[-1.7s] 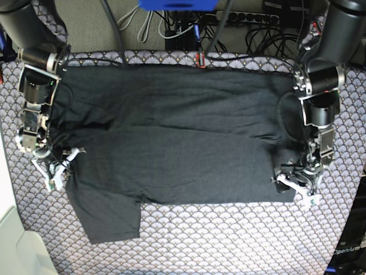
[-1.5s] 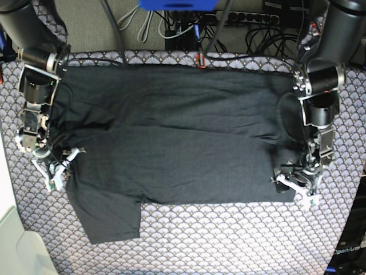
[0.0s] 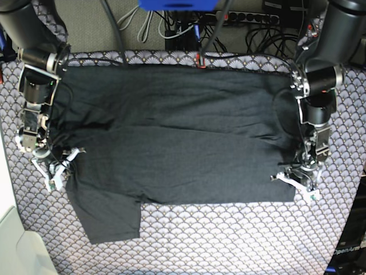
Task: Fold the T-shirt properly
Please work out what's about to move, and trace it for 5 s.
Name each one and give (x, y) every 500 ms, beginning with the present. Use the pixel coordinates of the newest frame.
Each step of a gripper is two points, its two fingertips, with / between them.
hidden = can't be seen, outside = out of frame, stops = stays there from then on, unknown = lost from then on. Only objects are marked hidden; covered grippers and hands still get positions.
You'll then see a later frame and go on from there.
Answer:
dark T-shirt with colorful print: (169, 141) (167, 140) (165, 137) (162, 130) (161, 121) (160, 113) (160, 107) (160, 103) stops
robot's left gripper: (292, 181)/(291, 182) (298, 194)/(297, 195) (296, 179)/(295, 179) (302, 178)/(301, 179) (315, 167)/(314, 167) (318, 150)/(317, 151) (317, 133)/(316, 133) (316, 122)/(315, 122) (323, 120)/(321, 120) (326, 119)/(307, 120) (330, 116)/(311, 116)
robot's right gripper: (74, 169)/(73, 169) (69, 168)/(68, 169) (59, 165)/(58, 166) (47, 160)/(46, 161) (33, 150)/(32, 150) (31, 132)/(30, 132) (36, 102)/(35, 102) (34, 86)/(33, 86) (40, 78)/(39, 78) (40, 77)/(29, 78) (21, 76)/(10, 75)

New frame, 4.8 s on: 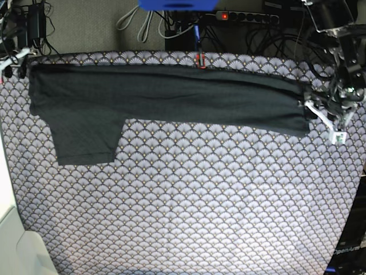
dark T-shirt with colorful print: (160, 101) (160, 101) (160, 101) (160, 101) (160, 101) (160, 101) (162, 101) (166, 99) (169, 97) (171, 96) (172, 96)
robot's left gripper: (327, 118)/(308, 118) (335, 120)/(315, 121) (351, 111)/(332, 114) (360, 104)/(340, 110) (360, 107)/(340, 113) (356, 106)/(336, 112) (342, 108)/(342, 108) (343, 107)/(342, 107) (344, 111)/(343, 111) (341, 118)/(340, 118) (341, 119)/(340, 119)
robot's right gripper: (25, 76)/(13, 76) (11, 109)/outside (45, 157)/(33, 157) (64, 162)/(50, 162) (80, 159)/(66, 160) (73, 157)/(70, 157) (64, 154)/(63, 154) (44, 145)/(43, 145) (43, 122)/(41, 122) (34, 110)/(33, 110) (43, 99)/(41, 99)

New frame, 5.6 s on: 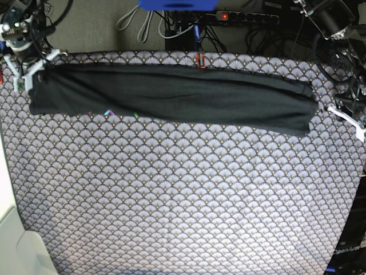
robot's left gripper: (340, 119)/(340, 119) (340, 117)/(340, 118) (340, 117)/(340, 117) (340, 117)/(340, 118) (342, 117)/(338, 118) (342, 111)/(333, 114) (335, 115)/(326, 118) (335, 115)/(320, 121) (320, 120)/(302, 123) (314, 111)/(297, 116) (308, 112)/(291, 118)
robot's right gripper: (46, 78)/(44, 78) (41, 81)/(40, 81) (41, 86)/(40, 86) (47, 82)/(36, 82) (29, 91)/(17, 90) (43, 89)/(30, 90) (52, 87)/(40, 87) stops

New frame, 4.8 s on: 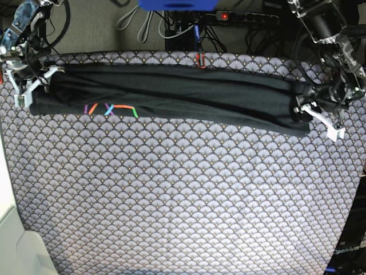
dark T-shirt with colorful print: (172, 93) (170, 93) (160, 93) (146, 93) (134, 93) (129, 92) (127, 92) (125, 92) stops
robot's left gripper: (310, 112)/(293, 117) (296, 113)/(291, 115) (294, 127)/(291, 127) (236, 119)/(234, 119) (184, 112)/(181, 112) (161, 109)/(158, 108) (154, 105)/(151, 105) (140, 106)/(137, 105) (132, 104)/(120, 102) (185, 123)/(169, 123) (215, 110)/(195, 111)
robot's right gripper: (52, 87)/(40, 87) (52, 87)/(40, 87) (52, 87)/(40, 87) (52, 87)/(40, 87) (50, 87)/(38, 87) (50, 87)/(38, 87) (50, 87)/(38, 87) (50, 87)/(38, 87) (50, 87)/(38, 87) (47, 88)/(35, 89) (44, 94)/(28, 94)

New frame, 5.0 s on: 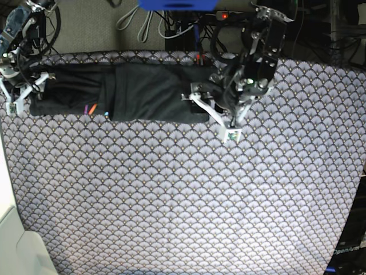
dark T-shirt with colorful print: (124, 92) (124, 92) (124, 92) (125, 94) (125, 94) (127, 94) (129, 94) (142, 94) (156, 94) (164, 95) (167, 95)
robot's left gripper: (215, 110)/(195, 111) (215, 110)/(195, 111) (216, 112)/(195, 113) (216, 112)/(196, 113) (216, 112)/(195, 113) (216, 113)/(196, 114) (233, 135)/(212, 138) (281, 123)/(264, 132) (315, 104)/(302, 117) (338, 99)/(326, 113) (349, 99)/(337, 113)
robot's right gripper: (44, 94)/(28, 94) (45, 97)/(29, 97) (44, 88)/(26, 89) (50, 94)/(32, 95) (52, 94)/(34, 95) (52, 93)/(48, 93) (48, 99)/(44, 100) (74, 102)/(71, 103) (134, 104)/(130, 106) (179, 101)/(175, 104) (186, 106)/(182, 108)

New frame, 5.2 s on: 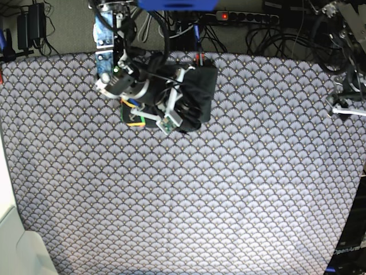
robot's left gripper: (350, 100)/(338, 113) (357, 102)/(344, 115) outside/(360, 116) outside/(362, 108) (365, 90)/(357, 99) (358, 96)/(357, 97) (337, 98)/(337, 99) (327, 102)/(326, 102) (330, 94)/(306, 115) (261, 111)/(235, 112) (215, 107)/(190, 108)
robot's right gripper: (188, 103)/(185, 106) (192, 98)/(182, 105) (231, 77)/(219, 96) (203, 108)/(197, 116) (203, 101)/(202, 101) (195, 122)/(194, 123) (150, 115)/(149, 116) (145, 117)/(144, 118) (140, 108)/(139, 108) (113, 112)/(112, 113) (96, 111)/(95, 112)

